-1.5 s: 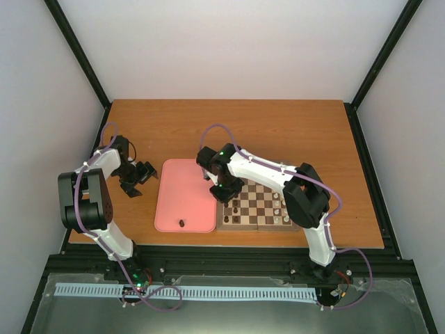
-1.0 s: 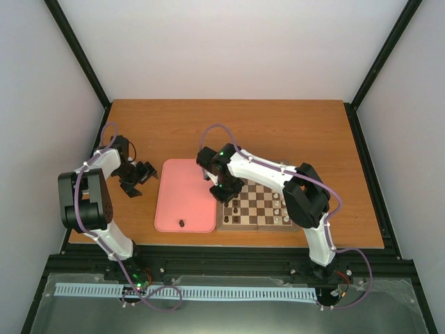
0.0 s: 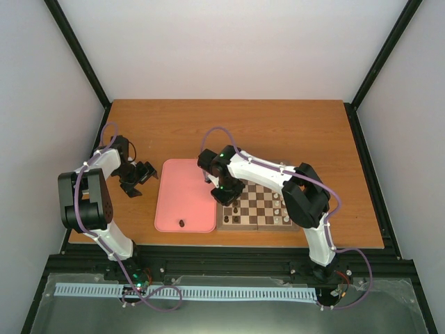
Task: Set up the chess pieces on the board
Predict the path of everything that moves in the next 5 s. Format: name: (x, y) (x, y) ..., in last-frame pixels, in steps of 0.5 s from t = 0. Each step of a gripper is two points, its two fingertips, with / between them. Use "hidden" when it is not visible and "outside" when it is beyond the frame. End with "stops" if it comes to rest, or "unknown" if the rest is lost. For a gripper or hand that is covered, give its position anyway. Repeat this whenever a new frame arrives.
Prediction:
dark chess piece: (181, 223) (181, 223) (181, 223) (181, 223) (181, 223) (181, 223) hidden hidden (184, 220) (200, 214) (223, 210)
robot's right gripper: (228, 204)/(230, 203) (229, 203)/(230, 202) (228, 204)/(231, 201) (221, 204)/(231, 196) (185, 191)/(197, 180) (176, 224)/(185, 212) (179, 229)/(187, 219) (179, 224)/(184, 218) (181, 223)/(183, 220) (199, 206)/(202, 204) (223, 211)/(226, 209)

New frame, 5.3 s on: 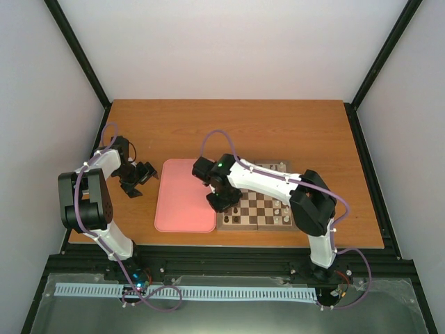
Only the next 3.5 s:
robot's left gripper: (142, 194)/(158, 178) (142, 194)/(158, 178) (142, 194)/(158, 179) (142, 194)/(158, 179) (142, 194)/(158, 179) (142, 194)/(158, 179) (139, 187)/(156, 172) (136, 184)/(153, 169)
robot's right gripper: (223, 209)/(226, 207) (225, 210)/(228, 209) (225, 210)/(228, 208) (224, 211)/(229, 208) (224, 210)/(230, 207) (219, 209)/(235, 199) (222, 170)/(248, 163) (227, 154)/(254, 149)

